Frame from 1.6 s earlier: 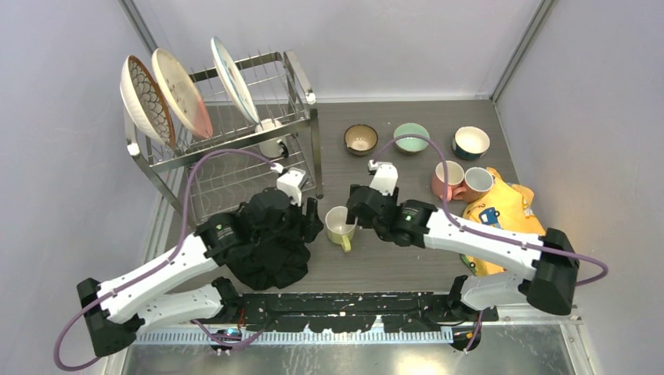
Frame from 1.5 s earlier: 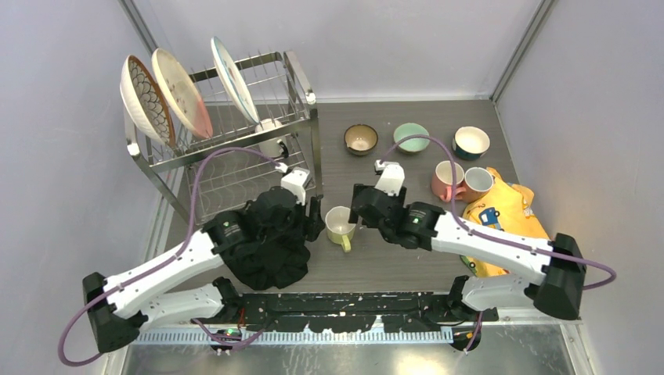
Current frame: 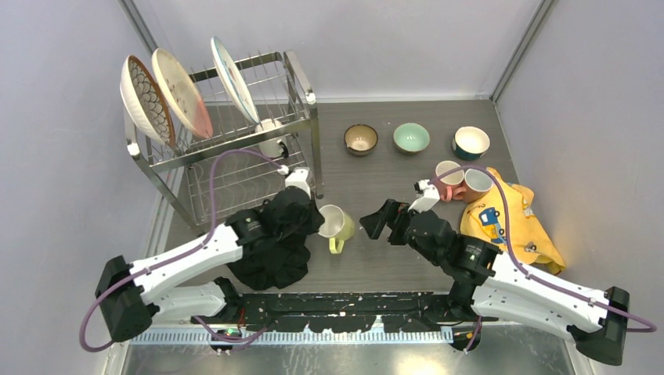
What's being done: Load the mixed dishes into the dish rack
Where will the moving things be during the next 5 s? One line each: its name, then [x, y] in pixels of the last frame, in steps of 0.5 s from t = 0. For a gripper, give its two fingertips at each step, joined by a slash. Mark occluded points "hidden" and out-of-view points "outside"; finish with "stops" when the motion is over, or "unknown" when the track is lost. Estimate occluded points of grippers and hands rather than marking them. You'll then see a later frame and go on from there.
yellow-green mug: [336, 226] [334, 219] [333, 212] [331, 207] [333, 202] [336, 197] [329, 198] [315, 201] [299, 201] [281, 195] [269, 192]
left gripper: [325, 219]/[317, 222] [322, 213]/[315, 218] [319, 208]/[312, 215] [318, 203]/[310, 210] [320, 197]/[312, 205] [320, 195]/[314, 204] [307, 193]/[298, 198] [286, 187]/[268, 185] [262, 186]/[236, 178] [239, 192]/[211, 182] [235, 192]/[207, 183]
right gripper: [360, 221]/[378, 234] [341, 225]/[360, 235] [328, 228]/[348, 235] [340, 229]/[353, 236] [329, 230]/[342, 236] [325, 222]/[332, 231] [319, 223]/[325, 230] [311, 223]/[317, 230] [299, 218]/[305, 223] [282, 207]/[289, 211] [270, 203]/[277, 206]

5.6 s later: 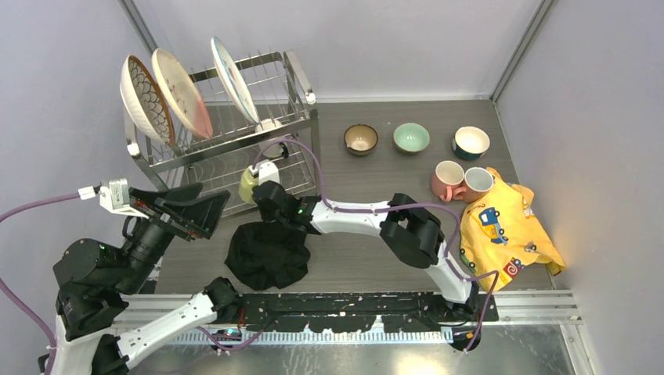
yellow-green mug: [253, 185] [242, 174] [239, 167] [238, 161] [240, 156] [245, 147] stops
left gripper: [230, 192]/[202, 183] [224, 193]/[197, 185] [219, 193]/[193, 186] stops
right gripper: [255, 195]/[262, 197] [244, 184]/[251, 187] [241, 178]/[249, 179] [240, 173]/[247, 174] [241, 169]/[248, 169] [246, 160]/[253, 160] [247, 158]/[256, 158] [249, 162]/[262, 161] [248, 170]/[265, 171] [247, 179]/[265, 184] [250, 205]/[267, 210]

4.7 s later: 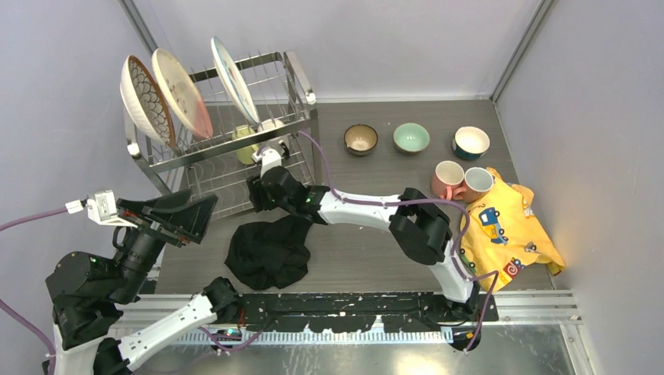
pink mug: [448, 180] [448, 180] [448, 180] [448, 180] hidden [448, 180] [447, 183] [442, 185] [378, 207] [353, 221] [342, 227]
left gripper: [218, 196]/[191, 190] [219, 197]/[192, 191] [221, 198]/[194, 192] [254, 209]/[229, 207] [278, 220]/[255, 220] [275, 225]/[255, 229] [274, 227]/[255, 232] [274, 227]/[255, 232] [272, 224]/[254, 230] [266, 218]/[244, 225] [273, 218]/[252, 221]
right gripper: [249, 184]/[266, 191] [251, 219]/[268, 223] [274, 252]/[294, 246] [348, 213]/[368, 216] [411, 182]/[429, 190] [427, 175]/[444, 179] [432, 175]/[445, 178] [429, 176]/[438, 180] [364, 201]/[372, 205] [338, 217]/[346, 220] [323, 225]/[337, 225]

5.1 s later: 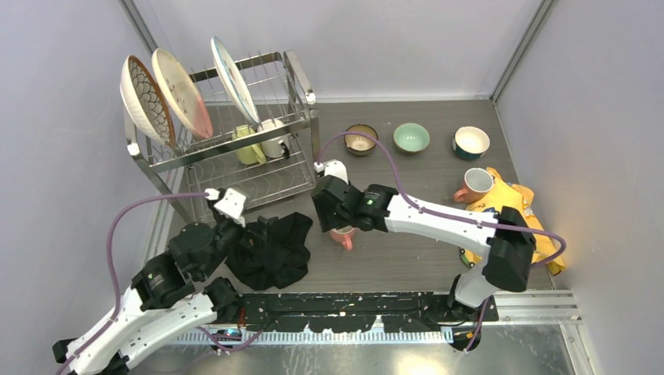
pink mug: [342, 227] [342, 227] [342, 227] [342, 227] [342, 227] [341, 220] [350, 208] [355, 195] [352, 193] [341, 192] [312, 192]
left gripper: [278, 219]/[258, 220] [306, 214]/[285, 215] [325, 217]/[305, 218] [341, 223]/[322, 223] [341, 222]/[320, 223] [345, 223]/[324, 225] [350, 222]/[328, 223] [358, 217]/[339, 216] [360, 217]/[346, 212] [350, 215]/[340, 210] [319, 211]/[309, 208]
right gripper: [322, 226]/[338, 225] [353, 236]/[374, 236] [364, 239]/[386, 241] [369, 239]/[391, 244] [355, 219]/[374, 221] [350, 213]/[359, 214] [360, 204]/[367, 211] [369, 191]/[373, 202] [372, 189]/[372, 201] [373, 189]/[373, 204] [370, 190]/[379, 209]

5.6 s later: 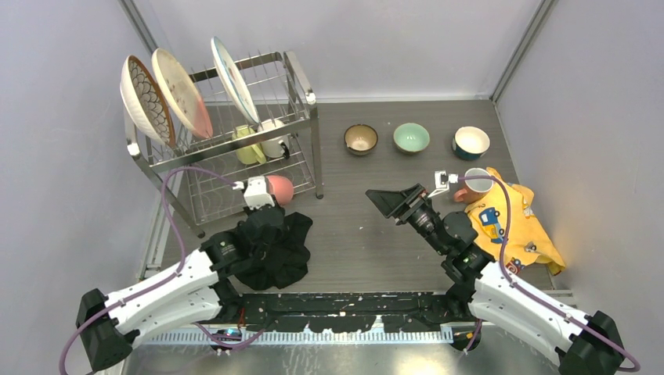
pink mug: [275, 192] [261, 187] [246, 182] [235, 178] [229, 176] [224, 174] [219, 169] [216, 166] [217, 161] [219, 157] [221, 155]
left gripper: [278, 205]/[270, 205] [265, 198]/[257, 199] [253, 191]/[245, 193] [243, 185]/[236, 189] [238, 183]/[231, 186] [233, 180]/[226, 183] [230, 176]/[222, 179] [228, 172]/[221, 175] [229, 168]/[222, 171] [232, 166]/[225, 169] [239, 169]/[227, 171]
right gripper: [366, 192]/[386, 215] [368, 193]/[388, 217] [369, 194]/[390, 219] [371, 195]/[391, 221] [371, 196]/[392, 221] [372, 197]/[392, 222] [376, 198]/[396, 225] [382, 200]/[401, 228] [388, 203]/[405, 231] [391, 203]/[408, 232] [393, 203]/[410, 232]

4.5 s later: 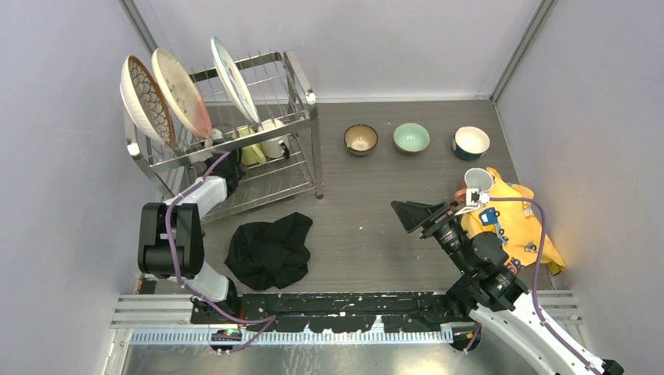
left gripper: [232, 166]/[225, 169] [240, 169]/[227, 171] [247, 177]/[227, 173] [251, 180]/[229, 174] [255, 183]/[233, 175] [259, 186]/[237, 176] [267, 191]/[245, 184] [272, 202]/[253, 198] [282, 215]/[259, 217] [296, 223]/[268, 231] [298, 225]/[270, 234]
right gripper: [391, 203]/[408, 232] [393, 203]/[410, 232] [395, 204]/[412, 234] [397, 204]/[414, 234] [399, 205]/[415, 235] [400, 206]/[417, 236] [403, 206]/[418, 236] [403, 205]/[419, 234] [402, 194]/[419, 214] [420, 178]/[441, 186] [441, 163]/[461, 173]

